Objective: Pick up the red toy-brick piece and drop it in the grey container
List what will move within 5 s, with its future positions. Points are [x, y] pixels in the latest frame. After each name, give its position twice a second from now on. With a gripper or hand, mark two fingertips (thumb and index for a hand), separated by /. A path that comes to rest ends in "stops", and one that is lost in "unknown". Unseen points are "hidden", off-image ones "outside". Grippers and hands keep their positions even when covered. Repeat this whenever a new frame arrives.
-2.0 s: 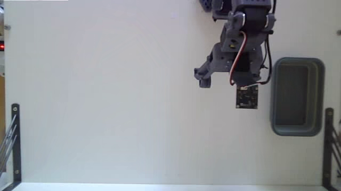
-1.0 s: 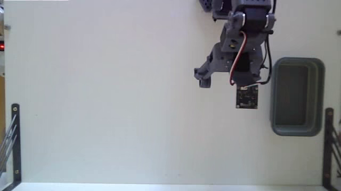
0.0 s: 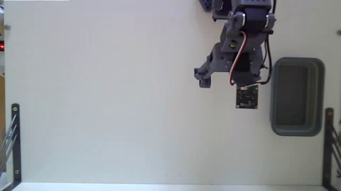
red toy-brick piece: hidden hidden [152, 28] [148, 55] [166, 75] [171, 76] stops
human hand: outside outside [164, 25]/[136, 37] [162, 51]/[136, 61] [176, 68]/[157, 74] outside outside outside outside outside outside

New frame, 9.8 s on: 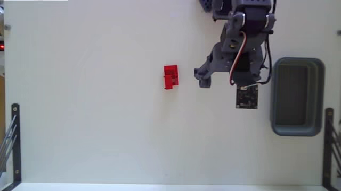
gripper: [234, 81]/[233, 38] [234, 81]/[233, 38] [234, 81]/[233, 38] [234, 81]/[233, 38] [232, 81]/[232, 38] [230, 81]/[231, 38] [215, 79]/[224, 38] [199, 75]/[216, 36] [191, 71]/[212, 35] [190, 71]/[211, 35] [188, 70]/[210, 35]

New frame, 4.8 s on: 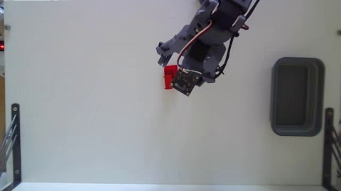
gripper: [188, 70]/[210, 35] [188, 70]/[210, 35] [177, 89]/[200, 52] [174, 94]/[197, 57] [174, 94]/[197, 57] [173, 96]/[196, 60] [173, 96]/[195, 60] [173, 95]/[195, 60] [173, 94]/[194, 61] [172, 94]/[193, 62] [172, 95]/[192, 63]

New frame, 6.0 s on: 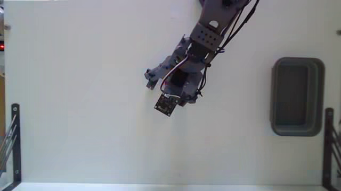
gripper: [172, 95]/[192, 63] [172, 95]/[191, 65] [172, 94]/[191, 65] [172, 95]/[190, 67] [172, 95]/[189, 69] [172, 95]/[187, 71] [172, 95]/[186, 73] [172, 96]/[185, 74] [172, 96]/[184, 77] [171, 96]/[183, 79] [171, 96]/[181, 81]

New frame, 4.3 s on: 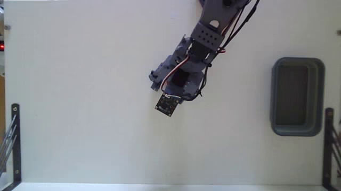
gripper: [171, 96]/[183, 78] [171, 96]/[182, 80] [171, 96]/[180, 82] [171, 97]/[179, 84] [171, 97]/[178, 86] [171, 97]/[176, 88] [171, 97]/[175, 90] [171, 96]/[174, 92] [171, 96]/[173, 93] stops

